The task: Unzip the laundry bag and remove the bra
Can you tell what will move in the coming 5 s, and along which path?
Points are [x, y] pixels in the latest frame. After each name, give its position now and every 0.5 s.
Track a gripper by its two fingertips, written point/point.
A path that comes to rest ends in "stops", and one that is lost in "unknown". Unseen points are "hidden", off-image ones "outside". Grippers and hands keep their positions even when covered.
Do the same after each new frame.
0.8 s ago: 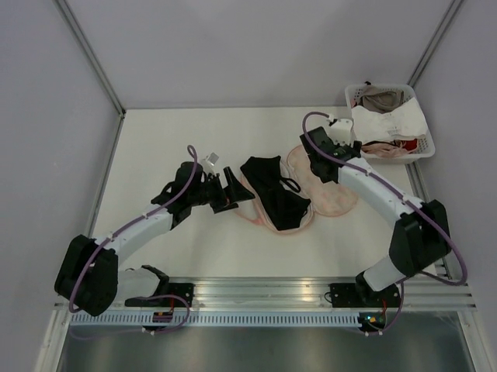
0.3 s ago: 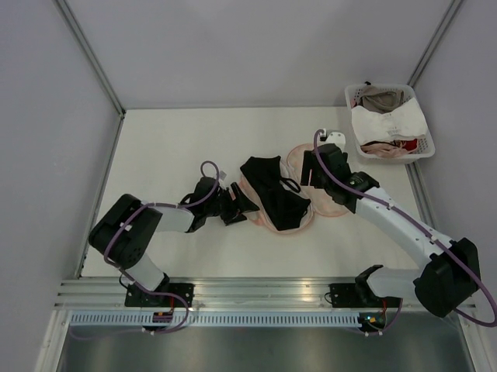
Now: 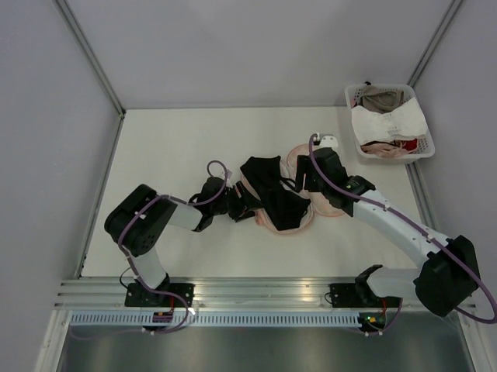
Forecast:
black bra: [276, 193] [275, 193] [274, 194] [275, 195] [288, 175] [344, 123] [388, 106] [395, 121] stops
pink mesh laundry bag: [297, 188] [297, 188] [296, 189] [296, 190] [295, 195] [292, 200] [290, 206] [288, 208] [284, 210] [279, 212] [277, 212]
robot's left gripper: [256, 213]/[265, 205] [261, 210]/[261, 210] [261, 210]/[261, 210] [259, 209]/[259, 209] [255, 213]/[255, 213] [252, 217]/[252, 217] [248, 217]/[248, 217] [247, 218]/[247, 218] [244, 216]/[244, 216] [238, 222]/[238, 222] [237, 225]/[237, 225]
robot's right gripper: [298, 178]/[318, 178] [281, 187]/[301, 185] [260, 185]/[276, 181] [274, 187]/[275, 187] [285, 165]/[285, 165] [366, 80]/[366, 80] [428, 45]/[428, 45] [378, 89]/[401, 101] [314, 128]/[341, 133] [322, 209]/[345, 221] [323, 224]/[339, 235]

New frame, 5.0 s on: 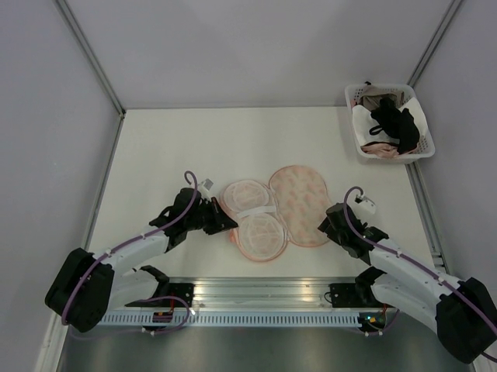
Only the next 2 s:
pink mesh laundry bag: [277, 212] [278, 211] [263, 210] [253, 213] [245, 217]
robot's left gripper: [237, 225]/[237, 225] [238, 225]/[238, 225] [226, 216]/[243, 207] [200, 207]/[216, 195] [204, 206]/[220, 200]
robot's right gripper: [323, 224]/[338, 234] [324, 219]/[324, 219] [289, 203]/[289, 203] [234, 246]/[236, 243] [251, 218]/[274, 202]

